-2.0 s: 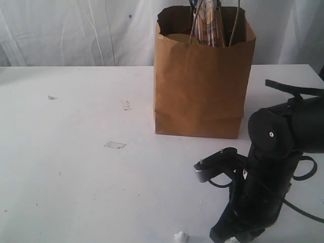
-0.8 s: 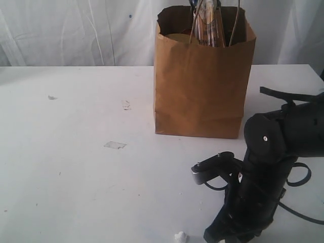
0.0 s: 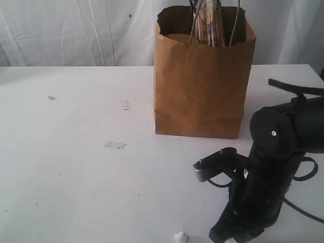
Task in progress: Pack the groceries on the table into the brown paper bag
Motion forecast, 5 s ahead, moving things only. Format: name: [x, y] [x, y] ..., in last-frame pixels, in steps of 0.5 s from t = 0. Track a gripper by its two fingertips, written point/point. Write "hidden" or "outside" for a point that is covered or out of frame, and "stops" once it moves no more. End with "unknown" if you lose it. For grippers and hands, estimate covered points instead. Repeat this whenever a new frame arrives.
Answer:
small white lump: [232, 238] [287, 97] [252, 3] hidden hidden hidden hidden hidden hidden hidden hidden
robot's right gripper: outside/[241, 242] [288, 102]/[291, 100] [250, 5]/[252, 6] [232, 14]/[241, 20] [254, 33]/[254, 33] [238, 159]/[238, 159] [220, 230]/[220, 230] outside/[228, 239] [215, 226]/[225, 213] [224, 237]/[235, 225] outside/[231, 236]

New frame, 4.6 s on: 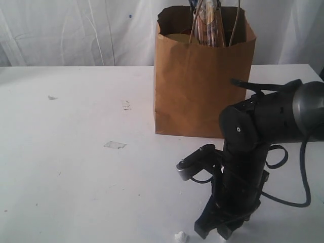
robot's right gripper: [223, 238]/[234, 227] [223, 241]/[229, 235] [202, 143]/[207, 140] [273, 28]/[278, 28] [236, 19]/[239, 21] [233, 8]/[245, 13] [255, 66]/[255, 66] [197, 178]/[197, 178] [182, 219]/[182, 218] outside/[187, 227] outside/[183, 236]

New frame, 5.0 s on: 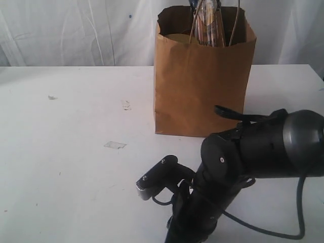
robot's right gripper: outside/[183, 236] [179, 176]/[183, 171] [269, 29]/[273, 30] [229, 9]/[235, 15] [224, 13]/[230, 19] [257, 6]/[257, 6] outside outside outside outside outside

